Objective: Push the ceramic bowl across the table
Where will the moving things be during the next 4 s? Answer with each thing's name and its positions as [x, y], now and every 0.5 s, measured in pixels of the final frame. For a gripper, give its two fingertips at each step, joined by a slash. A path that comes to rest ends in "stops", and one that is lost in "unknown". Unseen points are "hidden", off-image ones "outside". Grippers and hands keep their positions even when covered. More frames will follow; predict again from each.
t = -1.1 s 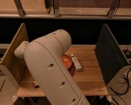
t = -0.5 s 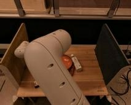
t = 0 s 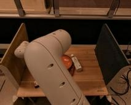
robot's right gripper: [35, 75]/[40, 63] [36, 74]/[40, 63] [37, 71]/[39, 66] [44, 71]/[44, 70] [46, 70]/[46, 70] [51, 72]/[51, 71] [57, 71]/[58, 70] [61, 68]/[61, 67] [66, 63]/[66, 62]

